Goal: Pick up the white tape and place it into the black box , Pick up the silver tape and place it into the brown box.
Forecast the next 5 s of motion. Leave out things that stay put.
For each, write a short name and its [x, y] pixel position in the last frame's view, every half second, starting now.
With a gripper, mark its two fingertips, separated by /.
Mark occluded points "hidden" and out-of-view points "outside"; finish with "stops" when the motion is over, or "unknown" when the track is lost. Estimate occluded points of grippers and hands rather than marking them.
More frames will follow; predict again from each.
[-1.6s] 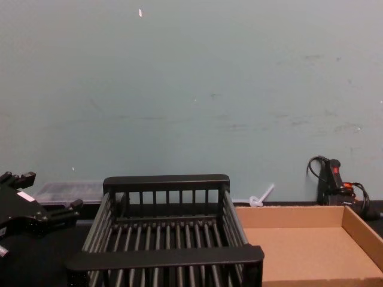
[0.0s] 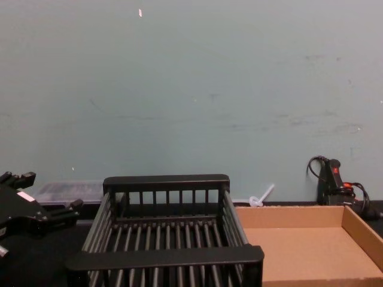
white tape roll: hidden hidden hidden hidden [346, 286] [321, 271] [280, 246] [239, 220] [214, 206] [202, 199] [200, 248]
right gripper: outside outside outside outside [367, 281]/[374, 274] [340, 263]/[347, 256] [295, 232]/[302, 225] [250, 201]/[256, 195] [224, 185]/[230, 179] [211, 179]/[217, 173] [202, 184]/[219, 168]

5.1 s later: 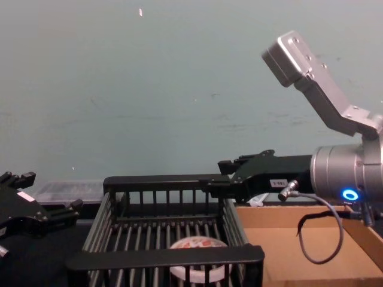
right gripper: [200, 185]/[220, 167] [195, 189]/[227, 162] [215, 182]/[249, 153] [270, 207]/[301, 173] [287, 286]/[316, 256] [314, 286]/[339, 286] outside outside outside outside outside

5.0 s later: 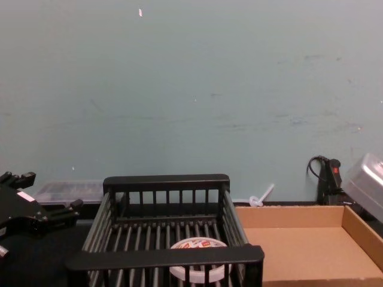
silver tape roll: hidden hidden hidden hidden [318, 241] [325, 226] [324, 242] [322, 258] stops
right gripper: outside outside outside outside [319, 225]/[324, 217] [327, 211]/[331, 203] [323, 214]/[335, 202] [316, 217]/[342, 200] [315, 216]/[351, 195] [322, 209]/[364, 186] [330, 205]/[376, 181]

